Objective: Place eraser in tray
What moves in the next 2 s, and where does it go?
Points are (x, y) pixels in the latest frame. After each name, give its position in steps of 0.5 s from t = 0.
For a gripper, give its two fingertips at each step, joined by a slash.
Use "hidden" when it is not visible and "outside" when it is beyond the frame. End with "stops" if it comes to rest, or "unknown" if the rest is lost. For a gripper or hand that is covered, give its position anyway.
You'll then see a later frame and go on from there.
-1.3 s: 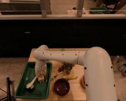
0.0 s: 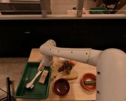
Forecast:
robot's right gripper: (54, 72)/(39, 73) (63, 68)/(49, 66) (69, 65)/(55, 61) (72, 64)/(59, 59) (74, 63)/(62, 58)

